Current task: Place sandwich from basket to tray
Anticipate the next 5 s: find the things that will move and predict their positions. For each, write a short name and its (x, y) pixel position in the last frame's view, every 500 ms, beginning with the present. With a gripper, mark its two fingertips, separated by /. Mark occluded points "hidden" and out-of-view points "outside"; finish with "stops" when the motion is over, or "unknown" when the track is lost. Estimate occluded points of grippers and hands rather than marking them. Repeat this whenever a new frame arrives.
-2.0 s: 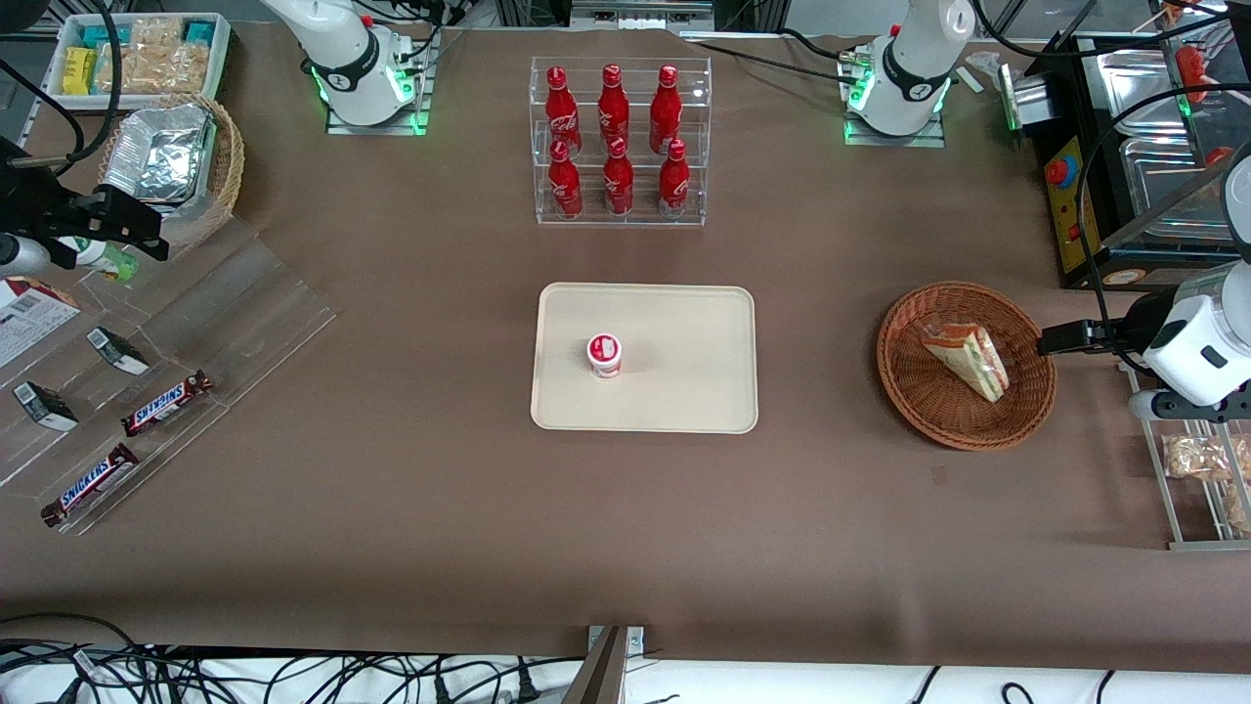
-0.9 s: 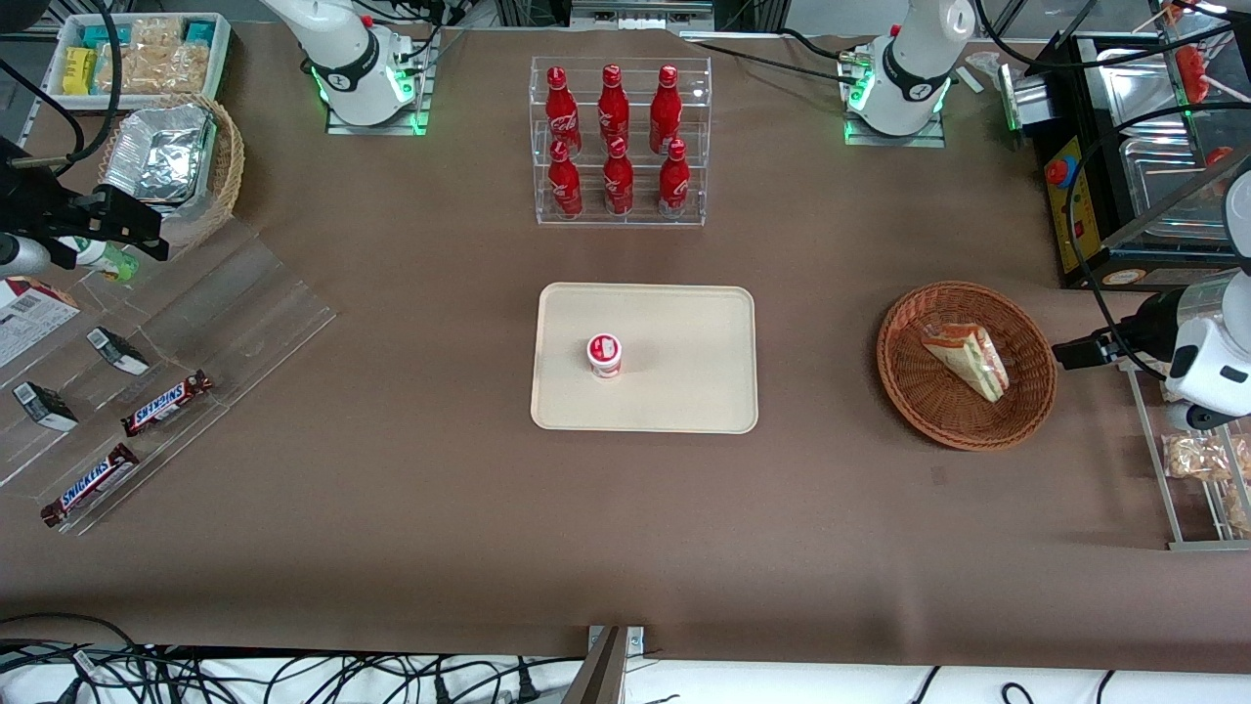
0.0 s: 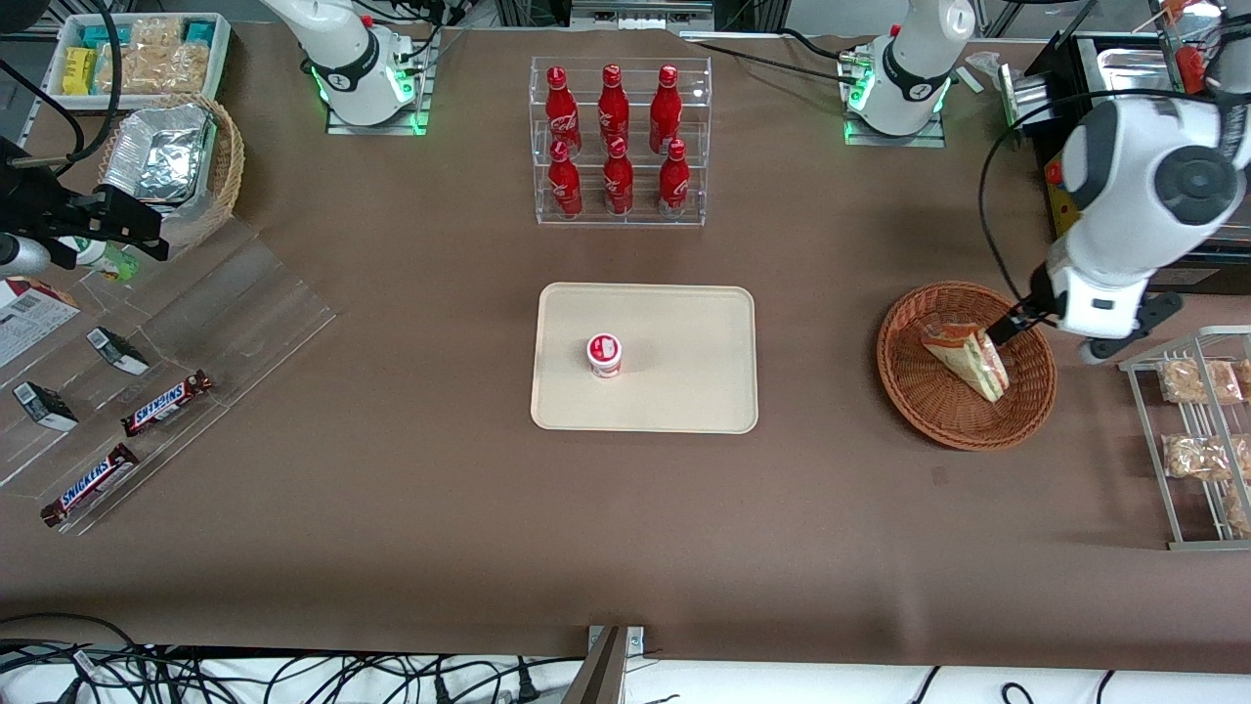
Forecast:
wrapped triangular sandwich: (968, 360) (968, 360) (968, 360) (968, 360) (968, 360) (968, 360) (968, 360) (964, 353) (957, 340) (951, 328) (890, 330)
gripper: (997, 338)/(1045, 305) (966, 348)/(1010, 314) (963, 360)/(1005, 325) (956, 372)/(995, 336) (956, 371)/(995, 336) (957, 367)/(994, 330) (957, 367)/(987, 335) (963, 360)/(977, 345) (968, 359)/(983, 347) (964, 335)/(986, 325) (882, 308)/(907, 305)

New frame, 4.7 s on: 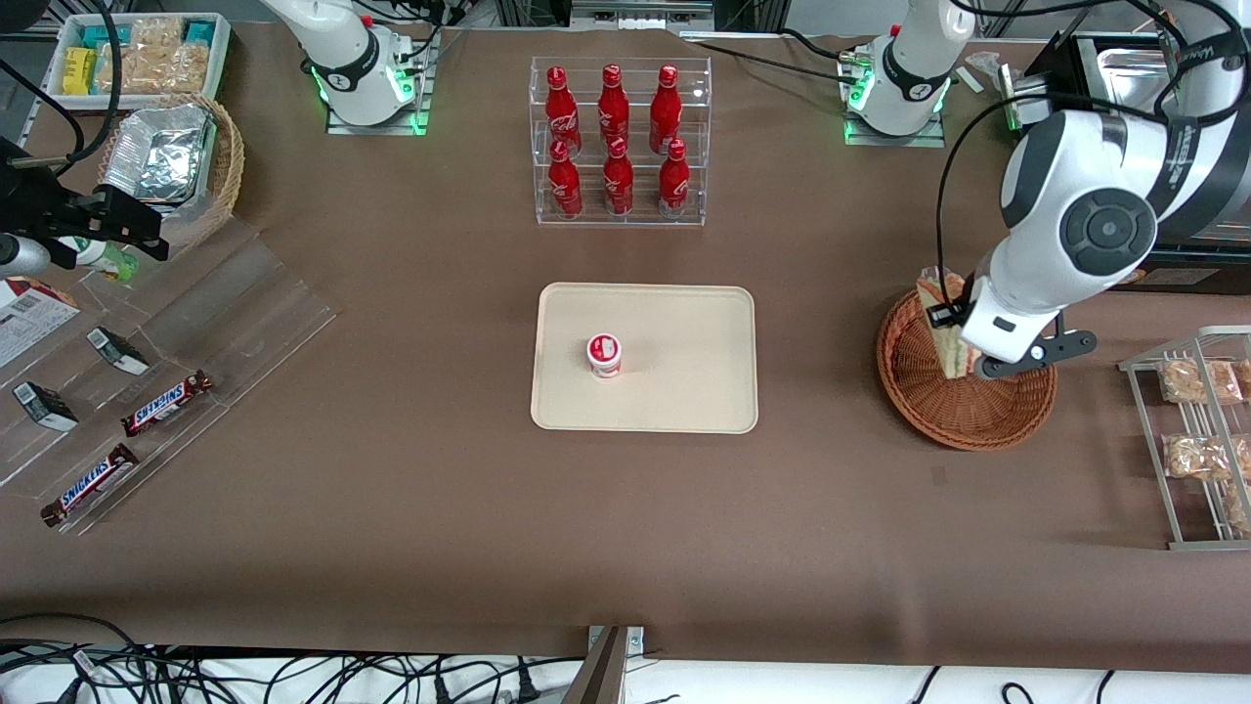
wrapped triangular sandwich: (948, 323) (851, 334) (754, 346) (736, 352) (723, 356) (714, 354) (709, 355) stops
gripper: (945, 320)/(969, 313) (839, 305)/(864, 304) (744, 330)/(767, 330) (717, 334)/(738, 334) (716, 343)/(737, 341) (706, 340)/(725, 339) (700, 336)/(720, 335) (692, 340)/(723, 338) (689, 342)/(741, 337) (702, 348)/(756, 339) (753, 360)/(812, 348)

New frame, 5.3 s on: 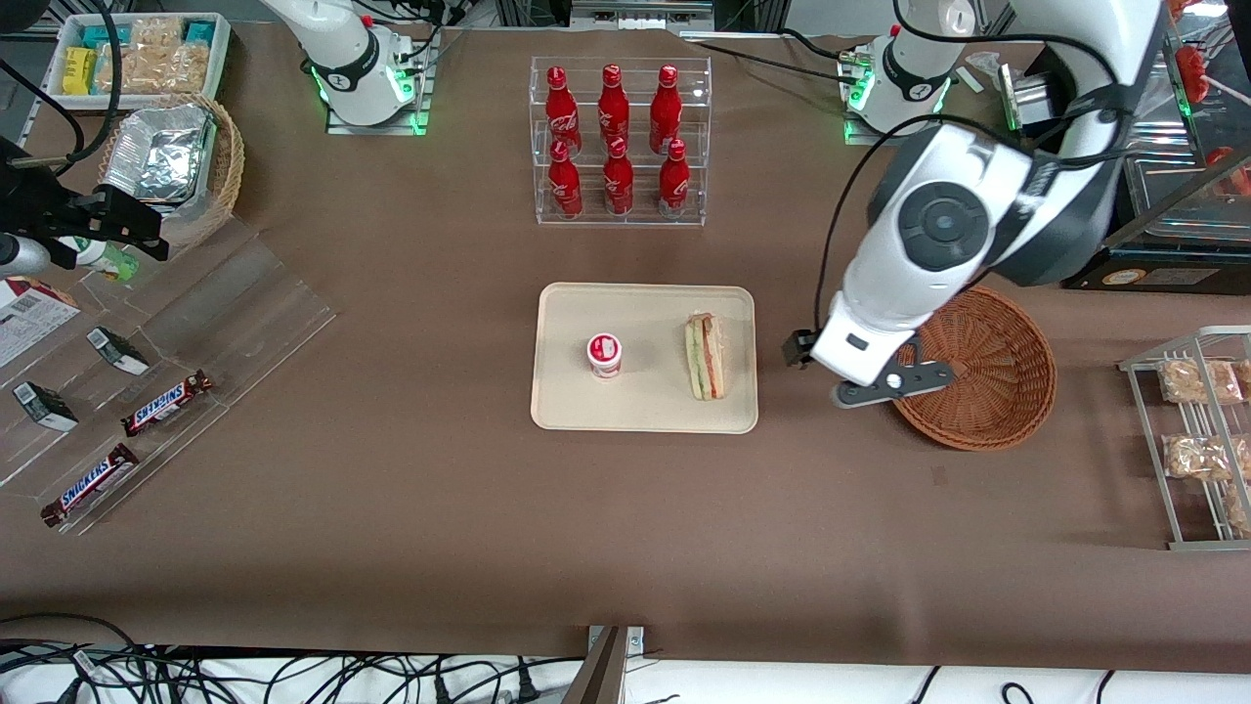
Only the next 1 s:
gripper: (801, 362)/(865, 349) (890, 369)/(959, 353) (941, 376)/(1010, 361)

